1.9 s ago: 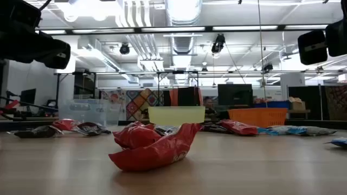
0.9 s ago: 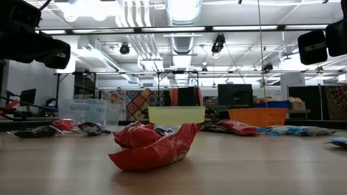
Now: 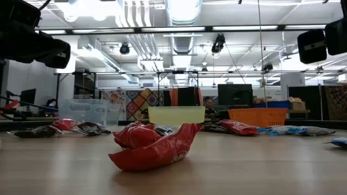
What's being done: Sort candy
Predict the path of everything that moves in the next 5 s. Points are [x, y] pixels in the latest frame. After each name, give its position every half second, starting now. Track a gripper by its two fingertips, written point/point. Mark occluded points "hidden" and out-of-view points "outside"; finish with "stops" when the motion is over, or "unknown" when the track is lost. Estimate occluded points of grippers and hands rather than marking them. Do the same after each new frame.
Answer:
red KitKat candy: [239, 127] [239, 127] [239, 127] [239, 127] [239, 127] [239, 127] [239, 127] [239, 127] [241, 125] [236, 117] [215, 108]
robot's left gripper: [62, 45]/[62, 45] outside outside outside [113, 14]/[113, 14] [97, 21]/[97, 21] [97, 0]/[97, 0] [98, 14]/[98, 14] [100, 9]/[100, 9] [100, 4]/[100, 4] [105, 20]/[105, 20]
robot's right gripper: outside [273, 55]/[272, 63] [267, 49]/[267, 57] [261, 48]/[263, 55] [246, 39]/[248, 46] [228, 54]/[232, 60] [235, 79]/[244, 83] [235, 120]/[246, 119] [241, 128]/[246, 127] [239, 110]/[240, 110] [200, 74]/[200, 74]

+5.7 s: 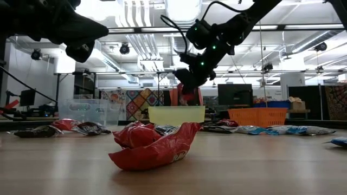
robot's left gripper: [106, 31]/[106, 31] [106, 31]/[106, 31] [106, 33]/[106, 33] [120, 44]/[120, 44] [125, 64]/[125, 64] [128, 57]/[128, 57] [117, 65]/[117, 65] [115, 69]/[115, 69] [103, 90]/[103, 90] [95, 110]/[95, 110] [94, 118]/[98, 119]
robot's right gripper: [186, 91]/[186, 91] [183, 93]/[186, 92] [179, 79]/[182, 80] [202, 48]/[203, 51] [229, 52]/[228, 55] [230, 63]/[229, 65] [246, 53]/[243, 54] [255, 40]/[254, 42] [255, 47]/[254, 50] [255, 51]/[254, 53] [255, 51]/[255, 54]

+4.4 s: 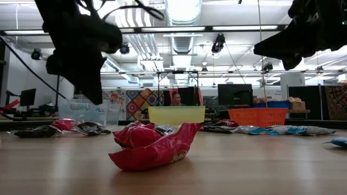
dark brown Hershey's candy: [91, 129] [91, 129] [92, 128] [94, 114] [97, 68] [88, 78] [86, 101] [86, 118] [87, 121] stops
robot's left gripper: [98, 105]/[98, 105] [95, 117]/[98, 117] [91, 128]/[96, 131] [97, 115]/[97, 115] [101, 64]/[101, 64] [90, 79]/[90, 79] [89, 95]/[90, 95] [90, 91]/[95, 93] [123, 64]/[125, 62] [133, 51]/[134, 48] [134, 49]/[135, 47]
robot's right gripper: [255, 50]/[254, 52] [255, 51]/[255, 54] [255, 51]/[255, 54] [255, 51]/[255, 54] [255, 51]/[255, 54] [240, 48]/[241, 50] [236, 59]/[237, 60] [238, 57]/[239, 59] [268, 82]/[270, 84] [301, 106]/[297, 104] [300, 118]/[296, 115]

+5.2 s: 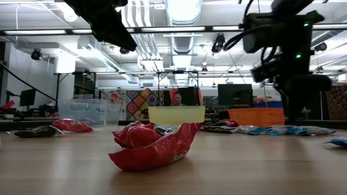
blue and white candy: [281, 128] [281, 128] [278, 126] [274, 123] [265, 125] [265, 127] [265, 128] [265, 129] [261, 126] [237, 86] [247, 97]
robot's left gripper: [134, 49]/[135, 47] [133, 51]/[134, 48] [133, 51]/[133, 48] [136, 53]/[137, 50] [140, 51]/[141, 47] [139, 49]/[140, 45] [139, 46]/[140, 41] [140, 46]/[140, 41] [139, 47]/[140, 42] [143, 41]/[144, 36] [144, 39]/[145, 33]
robot's right gripper: [291, 119]/[288, 116] [296, 126]/[290, 123] [293, 131]/[291, 130] [283, 117]/[283, 117] [262, 104]/[262, 104] [264, 108]/[261, 108] [263, 122]/[261, 119] [268, 138]/[264, 134] [261, 126]/[261, 126] [237, 86]/[237, 86] [249, 97]/[250, 97]

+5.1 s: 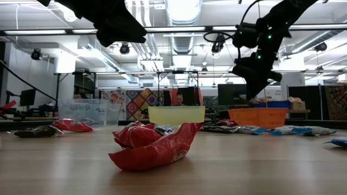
robot's left gripper: [144, 39]/[145, 33] [144, 39]/[145, 33] [144, 39]/[145, 33] [144, 40]/[145, 34] [138, 54]/[139, 48] [139, 50]/[139, 44] [147, 58]/[145, 52] [156, 103]/[154, 102] [147, 117]/[145, 118] [146, 124]/[144, 125] [147, 130]/[146, 131]
robot's right gripper: [249, 99]/[250, 98] [248, 99]/[251, 99] [249, 100]/[250, 99] [245, 98]/[251, 98] [237, 72]/[240, 75] [237, 55]/[236, 61] [243, 61]/[241, 67] [239, 58]/[238, 64] stops

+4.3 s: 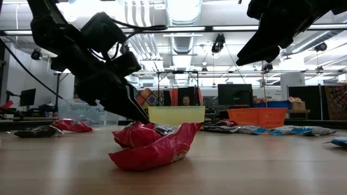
dark brown Hershey's candy: [162, 131] hidden hidden [132, 90] [82, 74] [82, 92] [82, 109] [82, 119] stops
blue and white candy: [249, 130] [249, 130] [249, 130] [249, 130] [249, 130] [249, 130] [249, 130] [249, 130] [249, 130] [249, 130] [244, 121]
robot's left gripper: [146, 120]/[144, 121] [147, 130]/[146, 131] [145, 128]/[145, 128] [144, 83]/[144, 83] [83, 77]/[83, 77] [82, 83]/[86, 85] [99, 85]/[104, 86] [133, 59]/[133, 57] [133, 60]/[134, 57] [135, 57]/[136, 54] [136, 55]/[137, 53]
robot's right gripper: [239, 58]/[238, 64] [240, 58]/[238, 64] [240, 58]/[238, 64] [239, 57]/[238, 63] [235, 54]/[234, 60] [234, 55]/[234, 61] [234, 59]/[236, 64] [230, 75]/[235, 79] [241, 112]/[247, 113] [245, 136]/[252, 134] [247, 128]/[248, 128]

